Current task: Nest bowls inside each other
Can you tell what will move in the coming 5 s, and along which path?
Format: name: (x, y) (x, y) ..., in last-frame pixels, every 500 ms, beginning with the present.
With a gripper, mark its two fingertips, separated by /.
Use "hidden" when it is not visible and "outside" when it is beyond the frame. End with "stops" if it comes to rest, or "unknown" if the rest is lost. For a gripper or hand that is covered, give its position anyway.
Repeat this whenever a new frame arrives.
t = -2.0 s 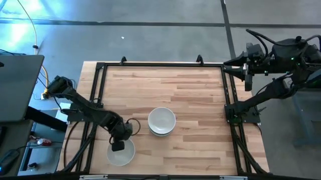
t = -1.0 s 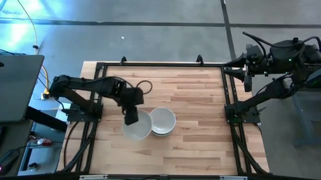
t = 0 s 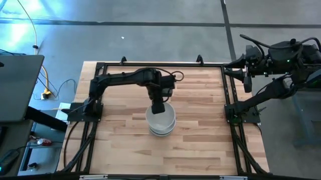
robot's left gripper: (160, 105)/(160, 105) (161, 107)/(161, 107) (161, 108)/(161, 108) (162, 109)/(162, 110) (164, 106)/(164, 111) (160, 105)/(159, 110) (151, 73)/(151, 81) (141, 62)/(141, 70) (131, 67)/(133, 73) (125, 80)/(126, 86) (126, 90)/(125, 96)
robot's right gripper: (224, 73)/(225, 67) (224, 73)/(225, 67) (224, 73)/(225, 67) (224, 73)/(225, 67) (224, 73)/(225, 67) (224, 73)/(225, 67) (232, 69)/(232, 62) (240, 65)/(240, 58) (241, 67)/(242, 60) (232, 81)/(232, 76) (220, 93)/(220, 88)

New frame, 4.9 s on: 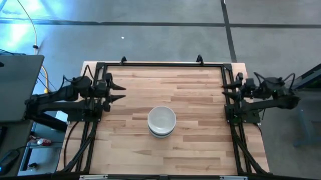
robot's left gripper: (127, 89)/(126, 95) (120, 82)/(121, 88) (126, 86)/(127, 92) (126, 92)/(127, 97) (127, 93)/(128, 98) (127, 92)/(128, 98) (127, 92)/(128, 97) (127, 97)/(127, 102) (127, 102)/(126, 108) (128, 103)/(127, 108) (129, 97)/(129, 102)
robot's right gripper: (221, 92)/(221, 87) (218, 96)/(218, 91) (217, 96)/(217, 91) (218, 96)/(218, 91) (218, 97)/(217, 92) (211, 99)/(210, 94) (207, 101)/(207, 96) (205, 104)/(205, 99) (204, 105)/(203, 100) (201, 106)/(201, 101) (202, 111)/(201, 106)

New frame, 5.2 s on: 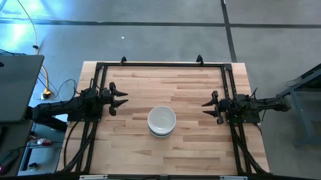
robot's left gripper: (128, 95)/(129, 100) (129, 95)/(129, 100) (128, 94)/(129, 99) (128, 94)/(129, 99) (130, 101)/(129, 106) stops

